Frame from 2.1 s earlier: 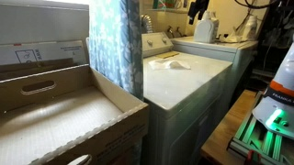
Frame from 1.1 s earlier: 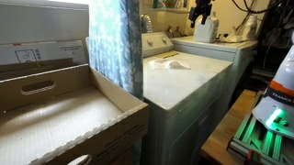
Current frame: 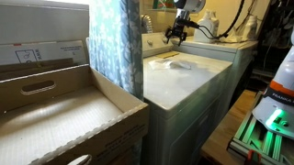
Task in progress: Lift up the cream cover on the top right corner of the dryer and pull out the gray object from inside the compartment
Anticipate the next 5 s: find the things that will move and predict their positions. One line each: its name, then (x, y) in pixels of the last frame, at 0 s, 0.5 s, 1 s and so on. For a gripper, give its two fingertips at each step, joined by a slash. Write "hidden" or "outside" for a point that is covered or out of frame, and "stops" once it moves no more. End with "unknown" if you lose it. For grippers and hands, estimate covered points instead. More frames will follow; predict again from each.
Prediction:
cream cover: (167, 55) (167, 55) (167, 55) (167, 55) (167, 55) (167, 54) (167, 53) (165, 51) stops
gripper: (178, 46)/(168, 44) (178, 51)/(167, 48) (174, 53)/(165, 48) (173, 55)/(165, 49) (172, 56)/(164, 50) (172, 56)/(164, 50) (172, 53)/(163, 48) (171, 52)/(162, 49) (169, 49)/(162, 47) (168, 48)/(162, 45) (168, 50)/(164, 47)

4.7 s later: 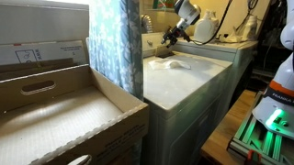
gripper: (167, 48)/(162, 45) (169, 53)/(165, 51) (169, 52)/(163, 51) (171, 53)/(163, 53) (173, 54)/(165, 55) (174, 54)/(165, 55) (174, 55)/(165, 55) (176, 55)/(166, 56) (177, 54)/(168, 56) (178, 53)/(169, 55) (180, 53)/(170, 55)

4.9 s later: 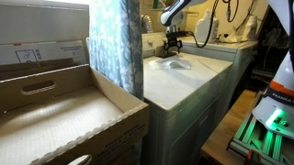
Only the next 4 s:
gripper: (179, 53)/(169, 55) (181, 52)/(171, 54) (185, 52)/(174, 54) (192, 49)/(181, 52) (205, 45)/(193, 47) (202, 39)/(191, 40) (201, 32)/(192, 33) (201, 30)/(194, 30) (201, 30)/(194, 30)

